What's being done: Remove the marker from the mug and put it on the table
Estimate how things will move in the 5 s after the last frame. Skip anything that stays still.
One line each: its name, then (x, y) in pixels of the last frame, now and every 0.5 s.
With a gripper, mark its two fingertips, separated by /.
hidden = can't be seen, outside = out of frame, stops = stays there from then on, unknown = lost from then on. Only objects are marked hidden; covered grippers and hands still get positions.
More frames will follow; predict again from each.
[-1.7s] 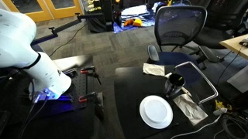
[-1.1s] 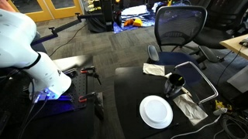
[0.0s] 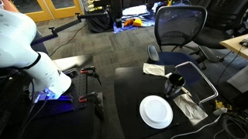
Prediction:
gripper: (121, 26)/(116, 17) (145, 28)/(139, 19) (163, 41)/(155, 31) (167, 54)/(159, 43) (167, 54)/(160, 43) (174, 66)/(165, 54) (178, 73)/(168, 61) (182, 76)/(172, 64) (183, 78)/(175, 69) (181, 80)/(177, 75) (179, 82)/(175, 77)

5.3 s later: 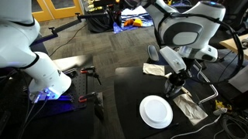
yellow marker: hidden hidden hidden hidden hidden hidden hidden hidden (176, 83) (177, 77) (176, 67)
gripper: (178, 81)/(175, 77) (177, 81)/(173, 77) (179, 82)/(176, 78) (180, 83)/(177, 79) (180, 84)/(177, 79) (181, 84)/(178, 79) (179, 82)/(178, 80) (180, 82)/(179, 80) (184, 79)/(183, 77) (185, 72)/(183, 70) (184, 58)/(182, 56)

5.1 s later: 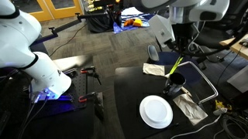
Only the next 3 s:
yellow marker: (176, 66) (163, 60) (151, 66) (140, 74) (134, 81) (133, 84) (135, 86)
gripper: (184, 56)/(182, 54) (170, 48)/(168, 46) (156, 54)/(155, 52) (145, 68)/(145, 66) (141, 76)/(140, 74) (142, 78)/(140, 74) (149, 73)/(144, 64)

